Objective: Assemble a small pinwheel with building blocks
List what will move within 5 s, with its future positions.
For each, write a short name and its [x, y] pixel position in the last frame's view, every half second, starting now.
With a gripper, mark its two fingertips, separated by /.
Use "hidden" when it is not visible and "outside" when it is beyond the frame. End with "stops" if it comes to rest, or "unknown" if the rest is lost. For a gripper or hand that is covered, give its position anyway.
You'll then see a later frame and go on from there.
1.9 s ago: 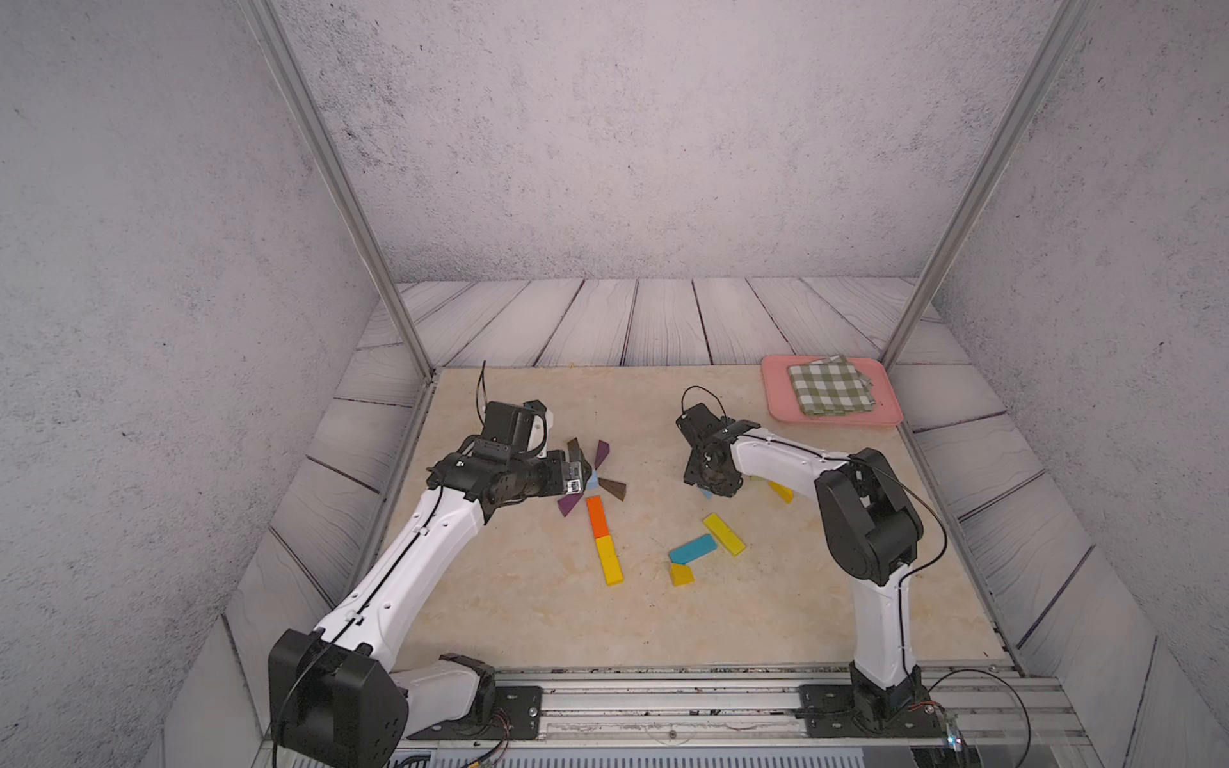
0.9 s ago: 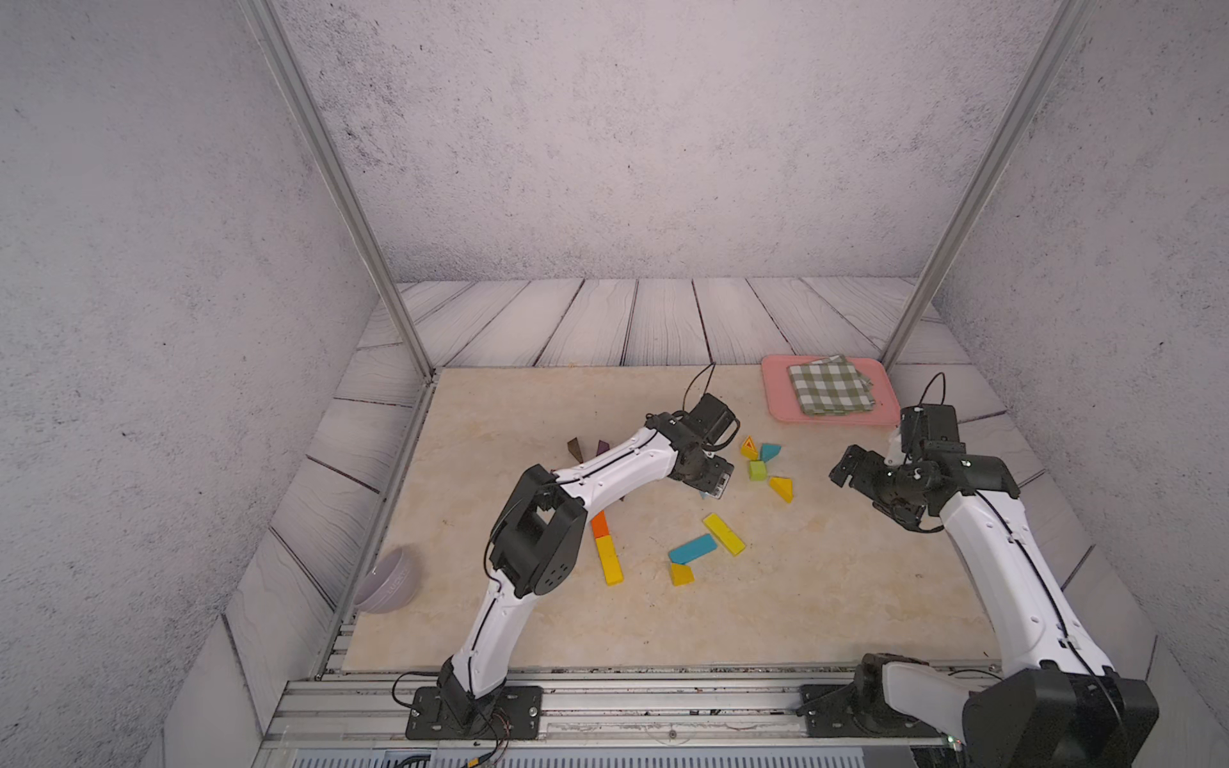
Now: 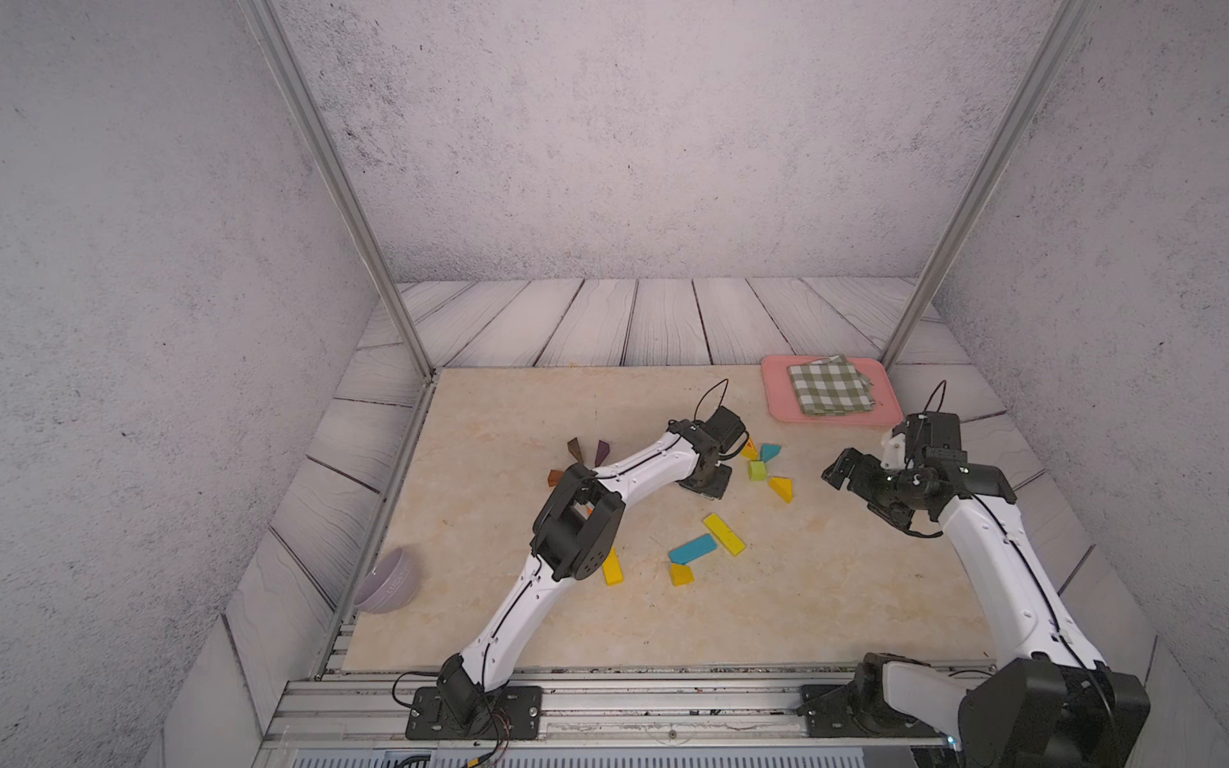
robot's left gripper: [702, 486]/[713, 490] [720, 471]/[730, 476] [723, 468]/[731, 475] [721, 467]/[731, 477] [722, 467]/[731, 476] [711, 462]/[733, 480] [673, 463]/[712, 483] [510, 449]/[561, 446] [495, 481]/[545, 478] stops
robot's right gripper: [825, 475]/[868, 505] [823, 477]/[864, 506] [820, 475]/[861, 505] [819, 475]/[859, 505] [819, 475]/[859, 505] [818, 474]/[857, 505] [780, 486]/[821, 502] [676, 580]/[706, 560] [668, 588]/[693, 568] [664, 585]/[687, 566] [664, 573]/[680, 564]

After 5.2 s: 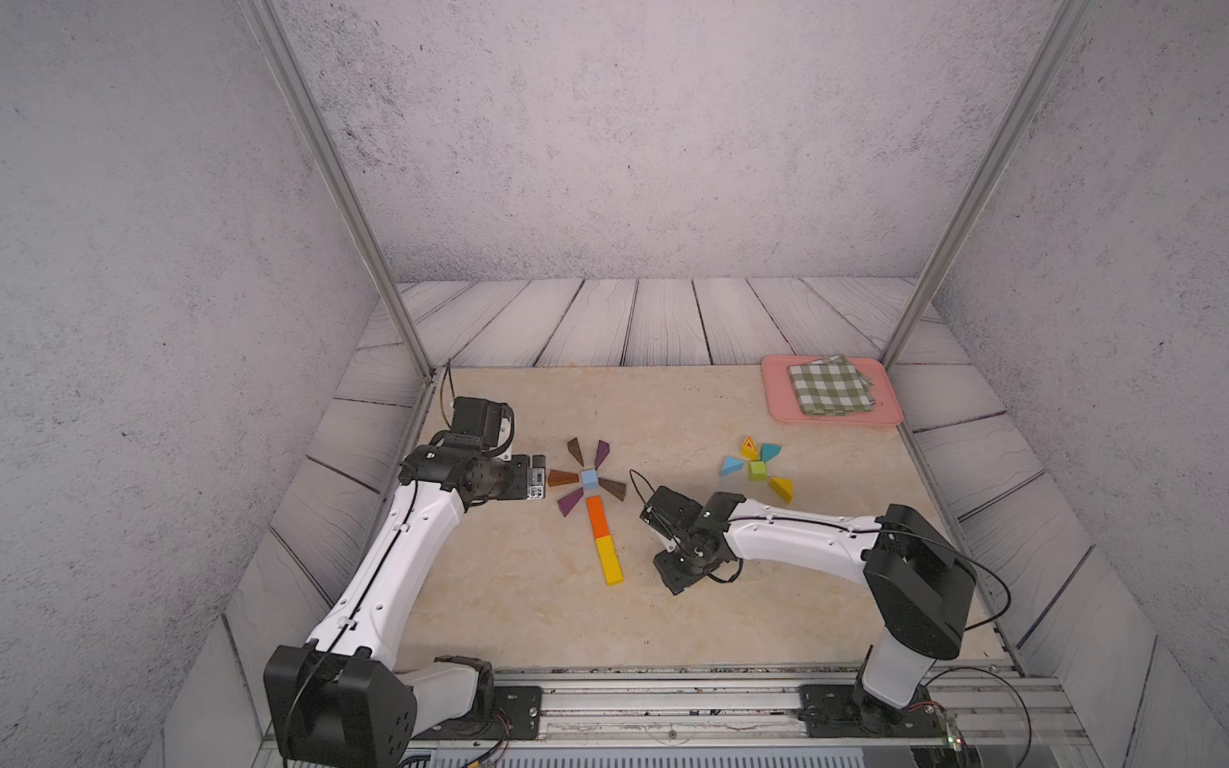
robot's right gripper: [666, 582]/[687, 569] [664, 577]/[683, 565] [663, 583]/[684, 566] [669, 580]/[683, 568] [739, 576]/[753, 570] [760, 562]/[774, 560] [751, 555]/[766, 554] [745, 532]/[776, 529] [743, 570]/[771, 567] [749, 556]/[779, 555] [742, 567]/[773, 569]

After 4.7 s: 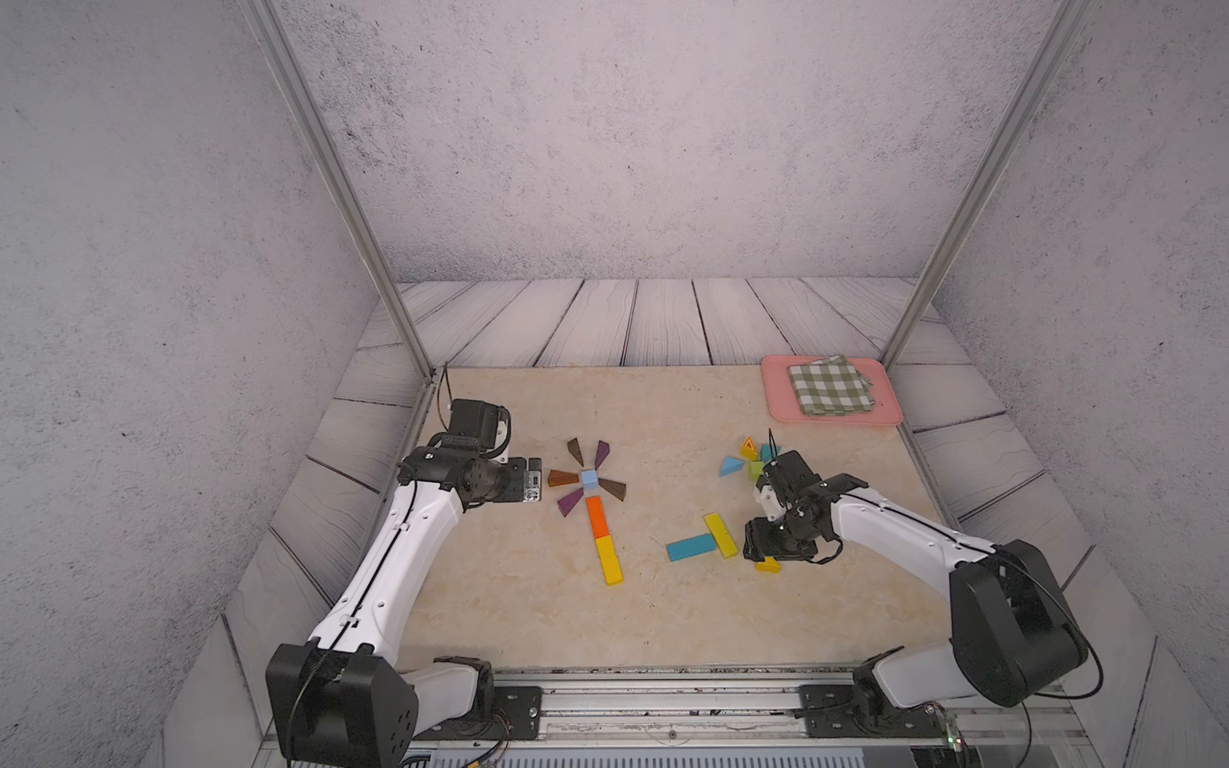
yellow wedge block: [768, 563] hidden hidden hidden hidden hidden hidden [737, 492] hidden hidden hidden
robot's right gripper: [745, 555]/[775, 555] [745, 574]/[773, 577] [747, 571]/[768, 574] [749, 555]/[763, 556] [723, 506]/[735, 507] [727, 499]/[739, 501] [729, 498]/[744, 500] [729, 485]/[755, 489] [714, 544]/[739, 539] [707, 543]/[730, 538] [706, 517]/[732, 512]

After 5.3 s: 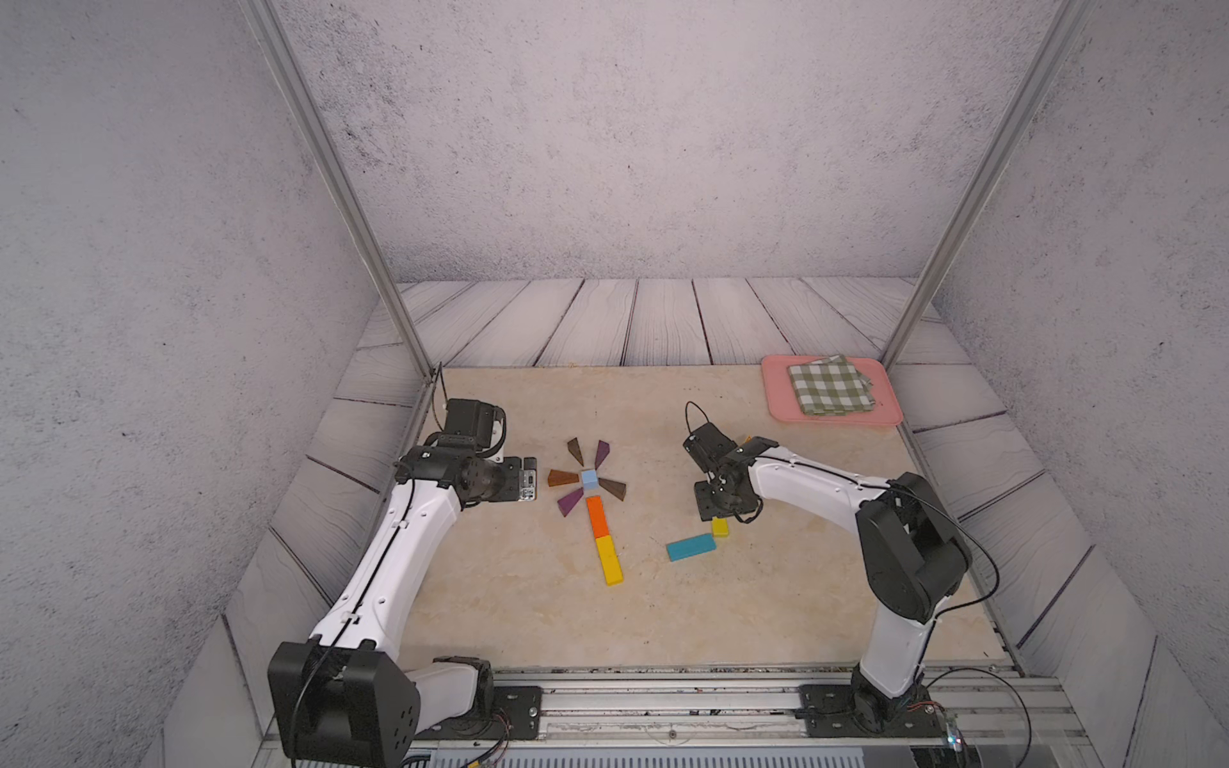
yellow rectangular block: [718, 516] [718, 516] [762, 561] [768, 547] [766, 526] [763, 518] [762, 512] [762, 511] [762, 511] hidden hidden
robot's right gripper: [706, 510]/[732, 506] [709, 520]/[722, 518] [753, 563]/[769, 562] [761, 546]/[777, 547] [757, 527]/[772, 527] [756, 520]/[770, 520] [756, 515]/[771, 516] [747, 503]/[777, 504] [681, 556]/[711, 528] [677, 570]/[701, 537] [695, 564]/[707, 546]

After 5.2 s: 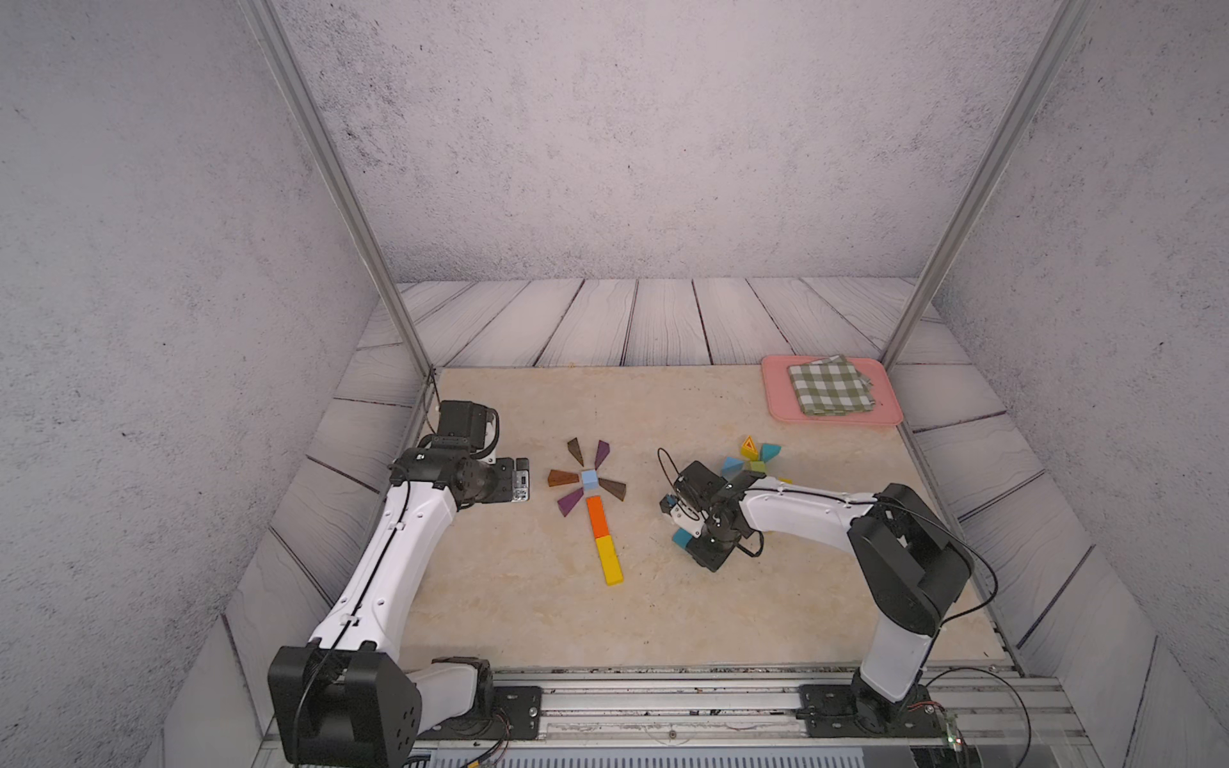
teal rectangular block: [695, 547] hidden hidden [770, 578] [769, 576] [766, 566] [767, 562] stops
robot's right gripper: [700, 563]/[709, 551] [742, 568]/[758, 563] [772, 586]/[790, 586] [762, 579]/[783, 580] [762, 575]/[780, 576] [759, 566]/[776, 566] [760, 561]/[777, 562] [762, 558]/[779, 559] stops

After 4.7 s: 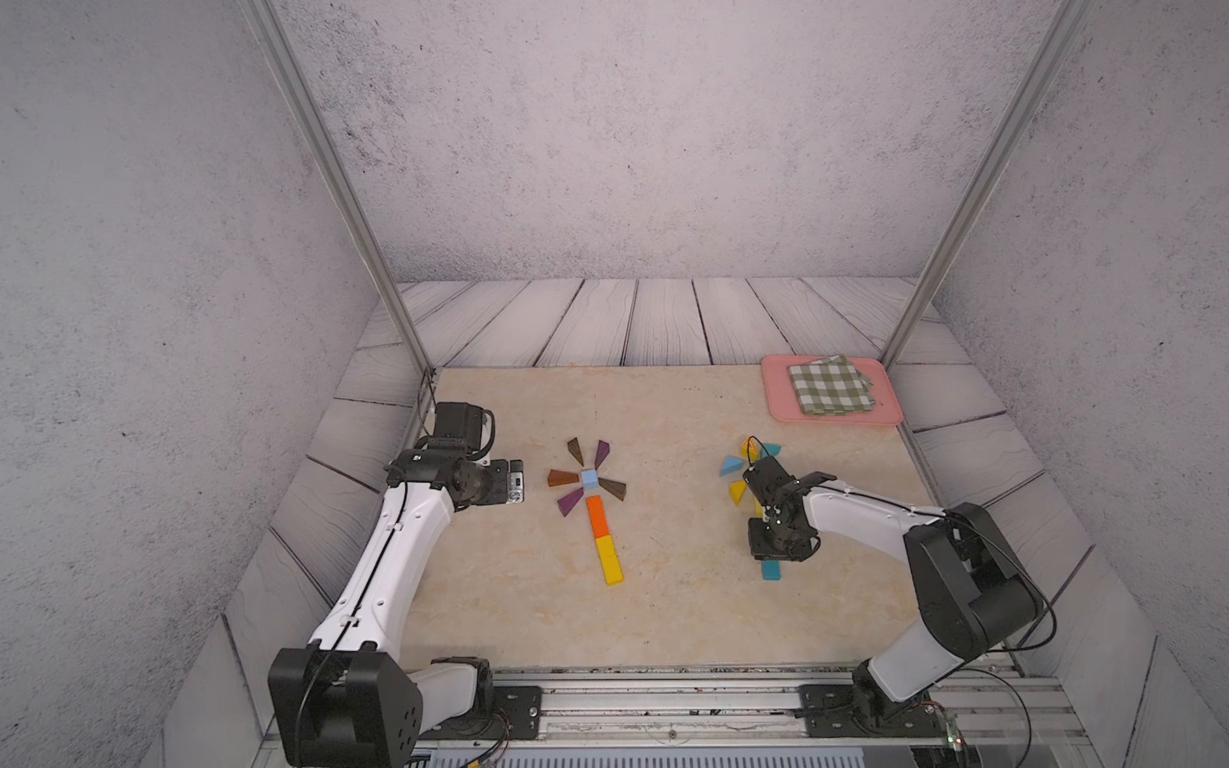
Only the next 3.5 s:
robot's left gripper: [465, 490]/[518, 485] [465, 490]/[518, 485] [431, 497]/[483, 473] [421, 526]/[471, 508] [428, 486]/[474, 471] [438, 475]/[484, 464] [437, 487]/[483, 476] [482, 471]/[526, 471]
robot's right gripper: [760, 554]/[780, 555] [749, 539]/[798, 542] [822, 478]/[882, 483] [831, 495]/[884, 503] [811, 469]/[858, 472] [800, 466]/[846, 468] stops

